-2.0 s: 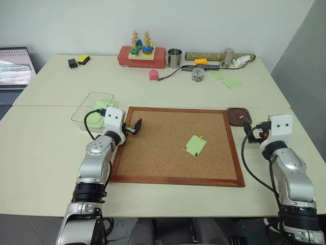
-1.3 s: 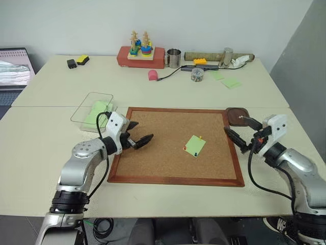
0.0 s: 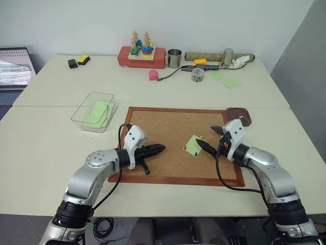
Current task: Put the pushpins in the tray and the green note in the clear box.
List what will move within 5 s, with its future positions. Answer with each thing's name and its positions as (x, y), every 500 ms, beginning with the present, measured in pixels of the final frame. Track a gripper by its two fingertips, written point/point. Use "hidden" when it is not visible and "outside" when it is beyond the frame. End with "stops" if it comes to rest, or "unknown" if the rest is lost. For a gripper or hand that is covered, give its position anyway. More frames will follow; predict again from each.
yellow pushpin: (201, 137) (201, 137) (201, 137) (201, 137) (201, 137) (200, 133) hidden hidden hidden hidden (238, 113)
left gripper: (165, 146)/(166, 148) (166, 151)/(166, 152) (166, 152)/(166, 154) (166, 153)/(166, 154) stops
right gripper: (196, 139)/(210, 127) (194, 140)/(208, 129) (193, 142)/(205, 132) (195, 140)/(202, 136) (199, 138)/(201, 136) (197, 134)/(199, 132) (211, 122)/(213, 120) (231, 115)/(232, 114) (238, 114)/(239, 113) (225, 120)/(234, 114) (206, 137)/(215, 127)

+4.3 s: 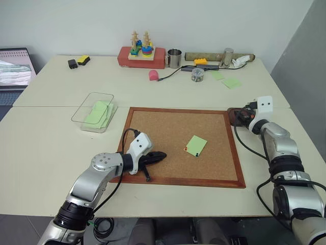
right gripper: (235, 112)/(242, 109) (211, 131)/(222, 121) (198, 146)/(206, 136) (189, 157)/(193, 149) (192, 152)/(194, 149) (196, 136)/(198, 134) (225, 121)/(227, 119) (238, 118)/(239, 116) (236, 112)/(245, 111) (237, 113)/(245, 111) (238, 116)/(243, 114)

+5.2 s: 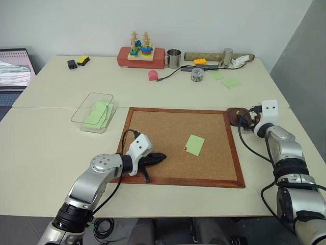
green paper note: (195, 145) (195, 145) (195, 145) (195, 145) (195, 145) (195, 145) (196, 142) (200, 129) (199, 132) (198, 135) (186, 134)
left gripper: (166, 155)/(166, 157) (166, 155)/(166, 157) (166, 155)/(167, 157) (166, 155)/(167, 157) (166, 155)/(167, 157) (166, 155)/(167, 157) (167, 152)/(169, 154) (172, 138)/(176, 141) (169, 131)/(178, 135) (168, 127)/(180, 133) (175, 127)/(186, 132)
right gripper: (238, 117)/(242, 115) (237, 106)/(250, 104) (220, 111)/(235, 103) (192, 141)/(201, 126) (185, 146)/(191, 136) (182, 148)/(183, 145) (184, 144)/(184, 142) (188, 127)/(189, 125) (188, 136)/(189, 134) (188, 148)/(189, 145) (179, 151)/(178, 148)

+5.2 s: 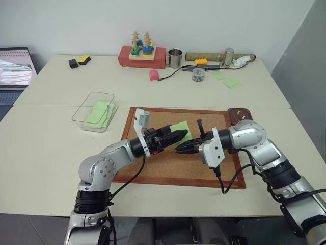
green paper note: (181, 134) (182, 133) (177, 132) (176, 127) (187, 130) (186, 128) (180, 122) (167, 111) (143, 109) (120, 111) (100, 112)
left gripper: (177, 127)/(188, 131) (180, 127)/(183, 129) (176, 126)/(178, 127) (175, 121)/(176, 122) (188, 125)/(190, 126) (188, 122)/(190, 124) (182, 117)/(183, 118) (169, 106)/(170, 107) (139, 101)/(142, 101) (111, 99)/(116, 98) (83, 97)/(97, 96)
right gripper: (175, 152)/(175, 149) (175, 150)/(174, 148) (174, 147)/(173, 145) (194, 116)/(194, 114) (230, 113)/(231, 111) (239, 110)/(245, 107) (236, 102)/(250, 99) (231, 93)/(250, 89) (212, 100)/(228, 90) (193, 109)/(206, 94) (177, 117)/(188, 96)

